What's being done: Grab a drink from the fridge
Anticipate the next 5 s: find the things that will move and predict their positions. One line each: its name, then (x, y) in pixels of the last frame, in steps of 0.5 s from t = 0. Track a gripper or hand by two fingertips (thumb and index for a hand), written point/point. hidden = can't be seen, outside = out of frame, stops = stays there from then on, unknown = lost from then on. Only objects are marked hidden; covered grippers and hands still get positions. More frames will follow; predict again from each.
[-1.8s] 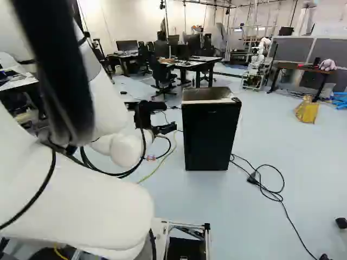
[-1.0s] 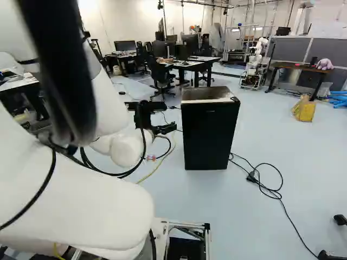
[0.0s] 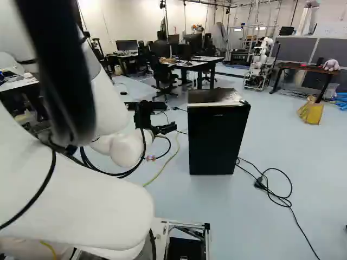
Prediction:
robot gripper: (176, 125)/(158, 115) (176, 125)/(158, 115) (176, 125)/(158, 115) (178, 124)/(159, 115) (179, 124)/(160, 114) (183, 124)/(163, 115) (188, 125)/(167, 116) (192, 125)/(172, 117) (192, 125)/(173, 117) (194, 122)/(175, 116) (196, 123)/(176, 116)

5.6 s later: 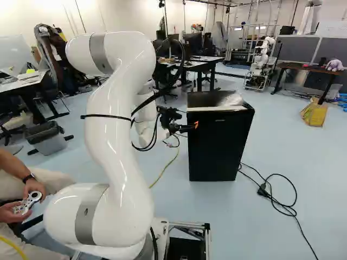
black mini fridge door: (218, 144) (219, 144) (219, 145) (220, 146) (221, 149) (223, 152) (224, 155) (226, 156) (229, 159) (234, 161) (238, 164)
robot gripper: (198, 123)/(178, 116) (201, 123)/(182, 116) (204, 123)/(185, 116) (208, 123)/(189, 116) (215, 127)/(196, 119) (221, 131)/(203, 121) (227, 136)/(210, 125) (234, 143)/(216, 129) (242, 150)/(223, 134) (251, 159)/(231, 140) (262, 168)/(241, 146)

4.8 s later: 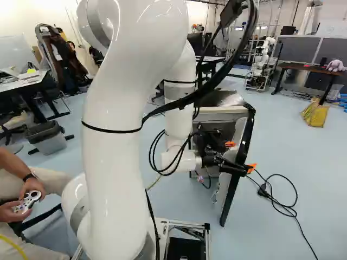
black mini fridge door: (236, 163) (241, 165) (249, 167) (256, 168) (264, 168) (269, 168) (272, 168) stops
robot gripper: (256, 165)/(236, 144) (269, 173)/(248, 149) (285, 179)/(262, 153) (296, 180)/(274, 153) (308, 180)/(286, 152) (317, 180)/(296, 151) (322, 179)/(301, 150) (313, 172)/(289, 146) (294, 162)/(267, 140) (271, 153)/(242, 136) (251, 146)/(220, 135)

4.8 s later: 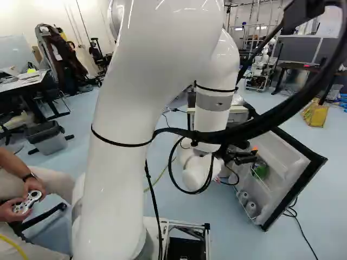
robot gripper: (257, 148)/(227, 135) (241, 144)/(210, 135) (233, 141)/(203, 136) (230, 141)/(202, 137) (227, 142)/(200, 138) (225, 142)/(199, 139) (223, 141)/(198, 139) (221, 141)/(197, 139) (220, 140)/(197, 138) (219, 138)/(196, 136) (218, 137)/(196, 136)
hand on the left: (24, 199)/(31, 210) (24, 199)/(31, 210) (24, 201)/(33, 211) (30, 201)/(39, 210) (36, 201)/(46, 210) (42, 201)/(51, 209) (43, 200)/(53, 208) stops
hand on the right: (25, 197)/(42, 199) (25, 197)/(42, 199) (28, 198)/(44, 198) (34, 198)/(49, 198) (40, 197)/(54, 197) (46, 197)/(59, 197) (48, 196)/(61, 197) (50, 195)/(63, 196) stops

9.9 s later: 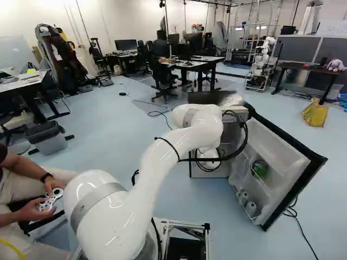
robot gripper: (217, 136)/(197, 135) (217, 136)/(197, 135) (217, 136)/(198, 135) (216, 135)/(199, 135) (212, 135)/(203, 135) (211, 134)/(204, 134) (211, 134)/(204, 134) (211, 133)/(205, 133) (211, 131)/(205, 131) stops

